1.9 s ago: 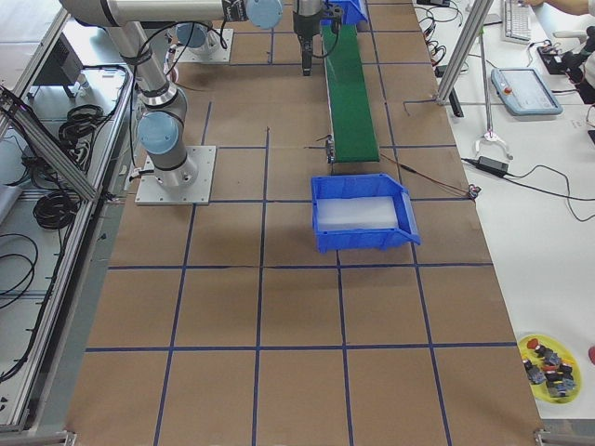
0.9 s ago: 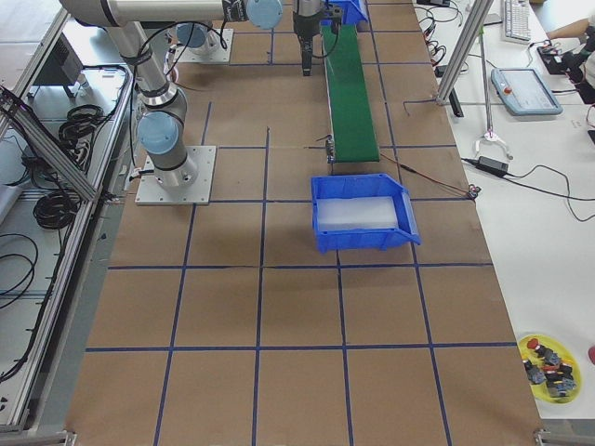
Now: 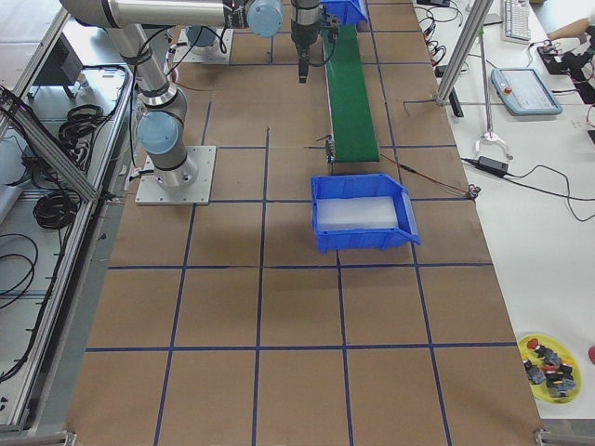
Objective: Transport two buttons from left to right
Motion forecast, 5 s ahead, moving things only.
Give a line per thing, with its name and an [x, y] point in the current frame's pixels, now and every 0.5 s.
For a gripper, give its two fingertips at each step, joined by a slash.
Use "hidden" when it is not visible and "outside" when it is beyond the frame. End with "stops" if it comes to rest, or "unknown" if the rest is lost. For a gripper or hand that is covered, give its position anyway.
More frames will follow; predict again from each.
robot's left gripper: outside outside outside outside [311, 1]/[311, 10] [312, 9]/[311, 18] [312, 10]/[312, 18] [313, 10]/[313, 14] outside outside outside

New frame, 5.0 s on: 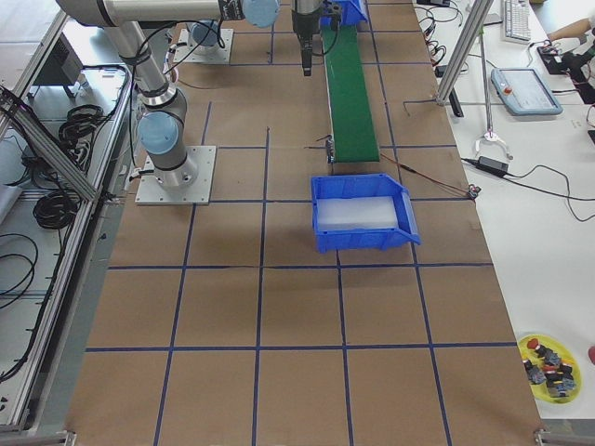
yellow push button: hidden hidden [343, 29] [342, 32] [340, 37] [340, 40] [340, 43] [340, 46] [341, 49] [341, 52] [341, 56]
robot's left gripper: outside [347, 9]/[347, 13] [343, 31]/[342, 36] [338, 36]/[337, 40] [342, 27]/[340, 37] [347, 2]/[345, 13] outside outside outside outside outside

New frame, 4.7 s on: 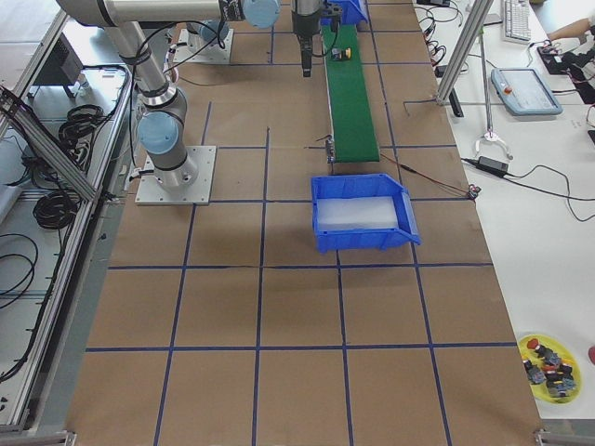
yellow push button: [341, 54] [342, 57] [342, 60] [343, 63] [343, 66] [344, 70] [344, 73] [345, 77] [345, 80] [345, 84] [346, 88]
robot's left gripper: outside outside/[328, 2] [329, 7]/[328, 16] [331, 8]/[330, 17] [332, 10]/[332, 15] outside/[335, 3] outside outside outside [343, 2]/[345, 7] [338, 20]/[340, 25]

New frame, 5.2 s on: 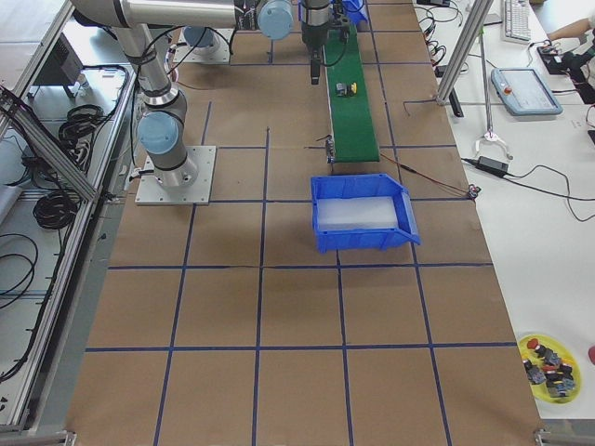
yellow push button: [346, 89] [347, 93] [347, 96] [348, 100] [348, 104] [349, 108] [349, 112] [350, 116] [351, 120] [352, 124] [357, 125]
robot's left gripper: [337, 24]/[338, 29] [335, 29]/[337, 34] [338, 25]/[340, 34] [339, 7]/[342, 17] outside/[334, 4] outside outside stops
robot's right gripper: [314, 66]/[314, 84] [320, 69]/[320, 87] [328, 74]/[328, 92] [335, 80]/[336, 98] [348, 83]/[349, 102] [357, 95]/[357, 114] [356, 99]/[355, 118] [353, 105]/[352, 124] [352, 112]/[351, 130] [350, 119]/[349, 136] [352, 127]/[352, 134]

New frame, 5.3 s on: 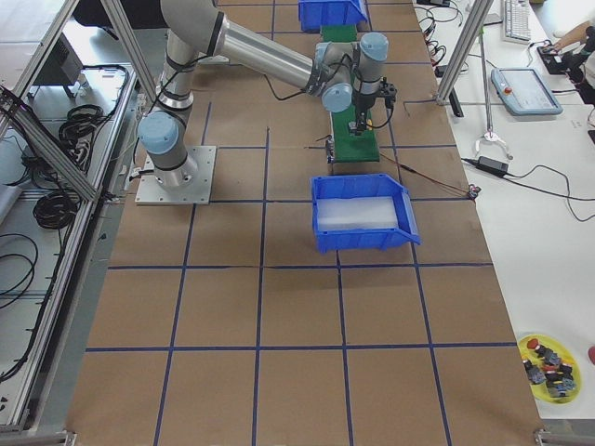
yellow push button: [360, 125] [375, 154] [368, 186] [358, 201] [347, 209] [345, 215] stops
red push button: hidden hidden [343, 67] [343, 69] [344, 72] [345, 77] hidden hidden hidden [346, 93] [346, 96]
robot's right gripper: [362, 126]/[362, 134] [377, 143]/[378, 152] [369, 185]/[371, 196] [355, 202]/[356, 212] [343, 209]/[343, 219] [343, 211]/[344, 223] [346, 203]/[346, 226] [359, 190]/[361, 213] [379, 153]/[384, 176] [373, 128]/[376, 151] [362, 110]/[363, 132]

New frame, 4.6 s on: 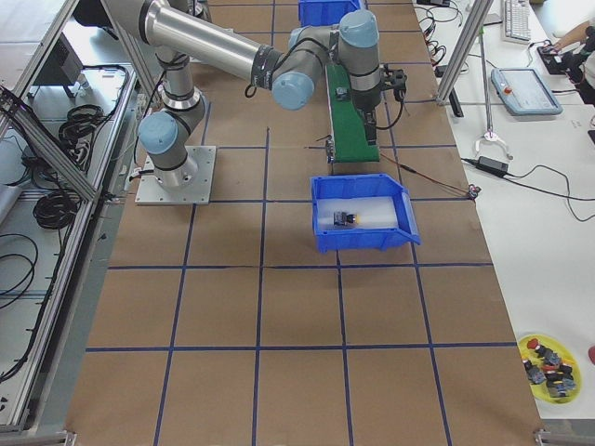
red push button: [346, 93] [346, 97] [347, 100] [348, 104] [348, 107] [348, 110] [349, 113] [350, 117] [351, 121] [356, 127] [368, 135]
robot's right gripper: [372, 124]/[374, 146] [361, 109]/[362, 131] [357, 105]/[357, 127] [354, 104]/[351, 126] [352, 102]/[349, 123] [356, 96]/[357, 116] [349, 103]/[350, 123] [345, 109]/[345, 128] [343, 117]/[344, 134] [346, 126]/[346, 134] [361, 126]/[361, 135]

